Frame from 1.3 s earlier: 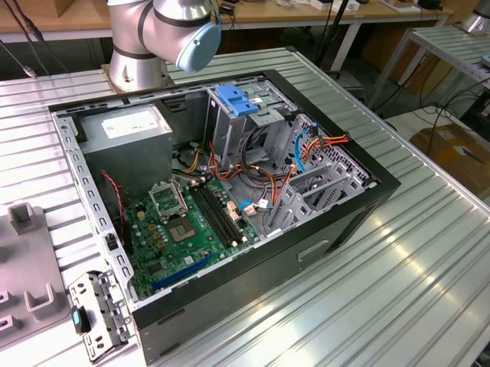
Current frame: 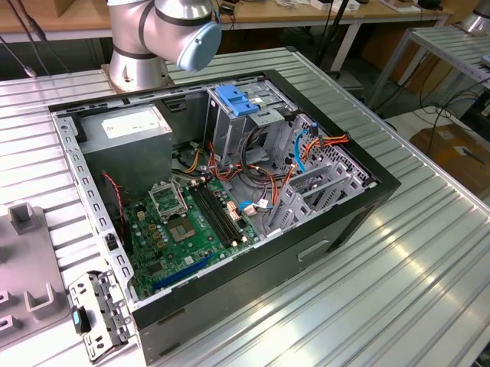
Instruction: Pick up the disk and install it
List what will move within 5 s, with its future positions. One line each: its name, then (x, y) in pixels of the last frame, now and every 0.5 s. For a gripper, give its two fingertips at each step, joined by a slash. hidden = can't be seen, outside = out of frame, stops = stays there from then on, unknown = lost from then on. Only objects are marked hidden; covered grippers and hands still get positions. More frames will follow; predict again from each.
hard disk in blue caddy: hidden hidden hidden hidden hidden (3, 71) (11, 68) (20, 67) (25, 67) (30, 67) (37, 67)

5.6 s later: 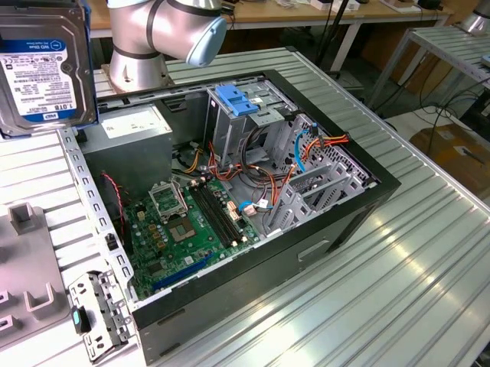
hard disk in blue caddy: (45, 67) (54, 67) (58, 70) (64, 73) (70, 75) (79, 74) (90, 73) (108, 71) (129, 68) (149, 66) (160, 64)
gripper: outside (3, 43)/(7, 57) (8, 46)/(12, 60) (12, 50)/(17, 65) (22, 53)/(27, 68) (34, 52)/(39, 66) (52, 50)/(58, 64) (72, 48)/(79, 61) (97, 45)/(104, 58) (121, 43)/(129, 55) (139, 41)/(148, 53)

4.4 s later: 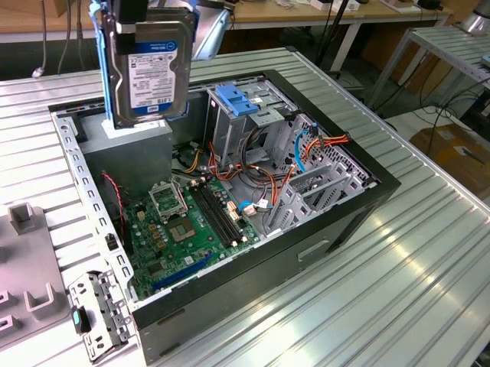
hard disk in blue caddy: (147, 66) (158, 65) (167, 64) (170, 64) (171, 66) (172, 67) (175, 71) (178, 75) (183, 78) (188, 82) (194, 85)
gripper: (117, 43)/(125, 55) (137, 41)/(146, 53) (141, 41)/(150, 52) (142, 41)/(150, 53) (143, 43)/(152, 54) (144, 44)/(153, 56) (145, 46)/(155, 58) (149, 51)/(159, 64) (157, 62)/(167, 75) (162, 68)/(172, 82) (167, 69)/(177, 82)

